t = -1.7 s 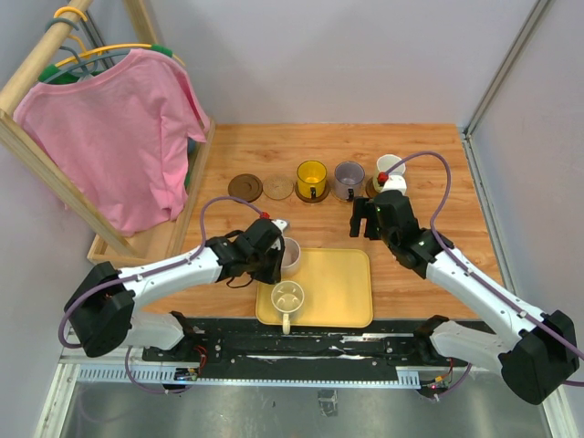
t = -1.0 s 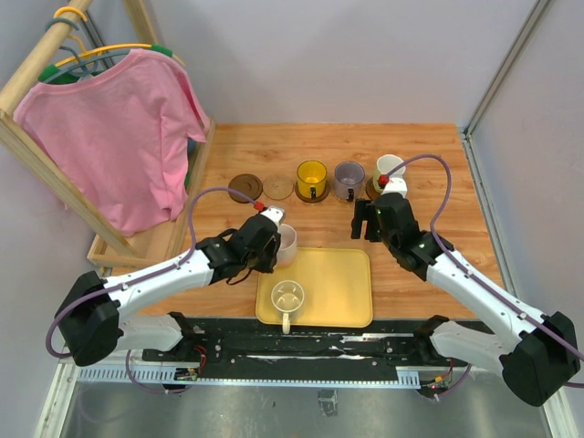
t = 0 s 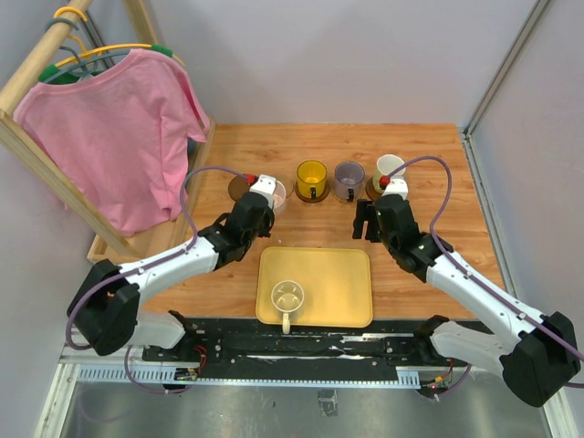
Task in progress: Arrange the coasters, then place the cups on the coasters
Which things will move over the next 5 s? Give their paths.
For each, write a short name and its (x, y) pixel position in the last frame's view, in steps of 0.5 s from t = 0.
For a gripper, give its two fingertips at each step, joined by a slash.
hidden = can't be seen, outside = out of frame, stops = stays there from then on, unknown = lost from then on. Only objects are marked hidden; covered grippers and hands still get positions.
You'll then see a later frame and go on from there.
pale pink mug: (272, 198) (273, 191) (275, 183) (276, 177) stops
robot's left gripper: (264, 215)/(268, 216) (264, 194)/(268, 195) (271, 188)/(275, 189) (270, 189)/(274, 190) (270, 191)/(274, 192) (270, 190)/(274, 191) (266, 185)/(280, 187) (267, 186)/(281, 188) (268, 189)/(282, 192) (272, 191)/(286, 193) (267, 193)/(286, 196)

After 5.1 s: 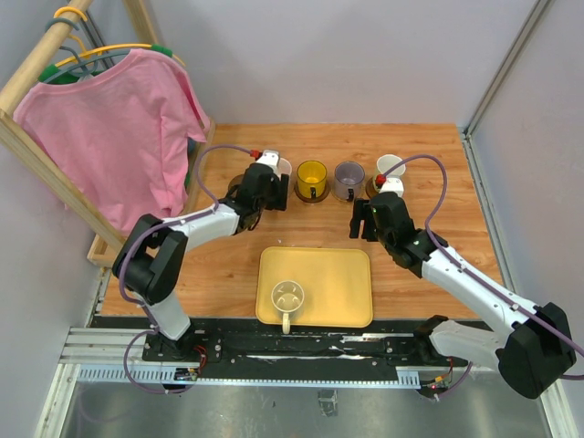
cream mug: (287, 301) (287, 301) (287, 301) (287, 301) (287, 301) (288, 301) (288, 300) (288, 296) (288, 293) (287, 287) (287, 269)
robot's left gripper: (264, 192)/(285, 195) (260, 200)/(287, 207) (264, 246)/(292, 257) (265, 285)/(293, 299) (270, 298)/(298, 312) (272, 303)/(292, 312) (273, 304)/(292, 313) (270, 300)/(294, 311) (271, 295)/(292, 304) (270, 288)/(287, 296) (261, 267)/(286, 278)

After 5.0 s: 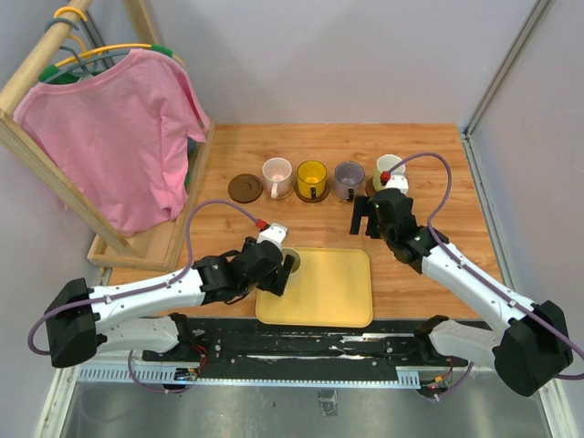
cream mug: (287, 268) (287, 266) (287, 266) (286, 266) (286, 263) (285, 262) (282, 258) (272, 239) (242, 201) (241, 180) (243, 179)
robot's left gripper: (261, 266)/(286, 278) (268, 266)/(292, 279) (272, 273)/(289, 281) (269, 273)/(281, 279) (264, 273)/(278, 279) (273, 275)/(278, 278) (272, 274)/(276, 275) (262, 250)/(266, 252) (235, 217)/(239, 218) (237, 192)/(240, 192) (240, 192)/(244, 193)

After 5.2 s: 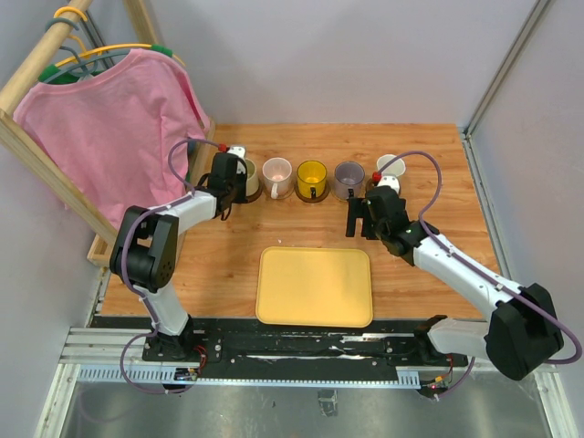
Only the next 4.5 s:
robot's left gripper: (240, 192)/(244, 192) (239, 191)/(243, 191) (238, 194)/(243, 194) (238, 191)/(244, 191) (228, 187)/(250, 188) (217, 186)/(247, 186) (210, 198)/(240, 197) (207, 207)/(237, 206) (201, 209)/(231, 208) (196, 210)/(227, 207)
robot's right gripper: (350, 224)/(381, 225) (349, 225)/(381, 226) (349, 225)/(381, 226) (349, 225)/(381, 226) (349, 226)/(380, 226) (349, 224)/(381, 225) (356, 216)/(389, 218) (370, 217)/(404, 220) (409, 212)/(443, 223) (427, 207)/(455, 225)

